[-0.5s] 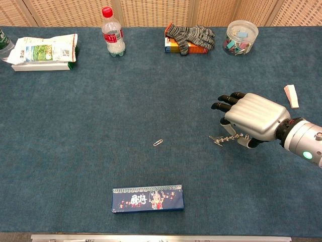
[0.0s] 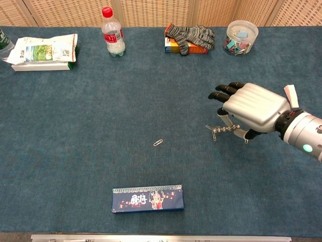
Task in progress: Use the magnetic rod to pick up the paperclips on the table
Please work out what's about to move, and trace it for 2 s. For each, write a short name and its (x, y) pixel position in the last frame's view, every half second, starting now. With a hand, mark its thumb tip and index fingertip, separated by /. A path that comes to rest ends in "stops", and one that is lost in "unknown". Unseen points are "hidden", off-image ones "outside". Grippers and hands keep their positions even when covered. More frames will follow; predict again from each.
beaded metal magnetic rod: (226, 129) (238, 93) (249, 88) (251, 92) (251, 92)
silver paperclip: (210, 128) (221, 91) (235, 92) stops
silver paperclip: (214, 136) (225, 100) (238, 96) (243, 97) (243, 97)
silver five-fingered robot hand: (236, 132)/(230, 125) (249, 97)/(244, 90) (248, 87)/(227, 54) (279, 89)/(257, 49) (318, 103)/(299, 54)

